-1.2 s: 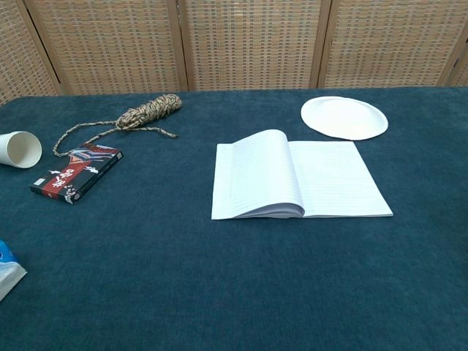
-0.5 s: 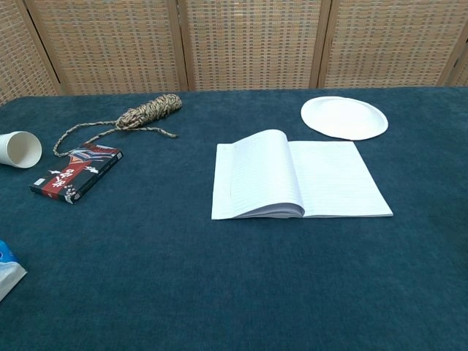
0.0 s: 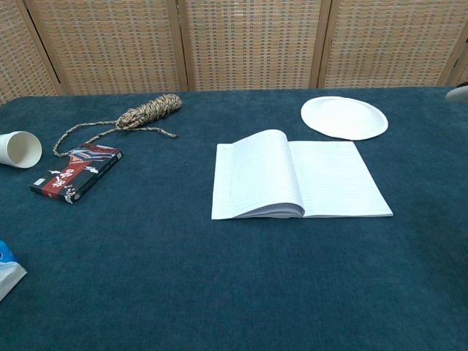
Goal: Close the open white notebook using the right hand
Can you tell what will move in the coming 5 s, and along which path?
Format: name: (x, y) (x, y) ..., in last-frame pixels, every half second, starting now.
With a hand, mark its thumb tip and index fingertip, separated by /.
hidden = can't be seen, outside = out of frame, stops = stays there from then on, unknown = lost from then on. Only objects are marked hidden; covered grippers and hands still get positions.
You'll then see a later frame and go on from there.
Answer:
right robot hand: (467, 192)/(447, 97) (380, 199)/(339, 106) (300, 204)/(267, 123) (269, 216)/(241, 145) (263, 222)/(237, 154) (260, 221)/(236, 154) (259, 219)/(235, 155) (258, 219)/(235, 158) (257, 219)/(236, 162) (257, 218)/(236, 160) (258, 204)/(238, 150)

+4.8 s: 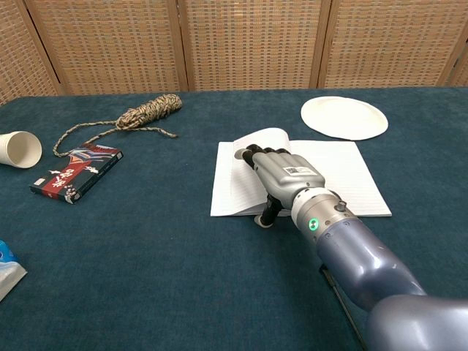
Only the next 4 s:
white notebook with yellow spine: (296, 175) (301, 166) (308, 159) (318, 152) (328, 152) (341, 151) (345, 175) stops
right robot hand: (257, 218)/(236, 154) (260, 188)/(243, 144) (269, 178)/(259, 133) (286, 166)/(280, 115) (307, 156)/(303, 102) (339, 141)/(339, 85) (375, 151)/(373, 92) (429, 197)/(401, 114) outside

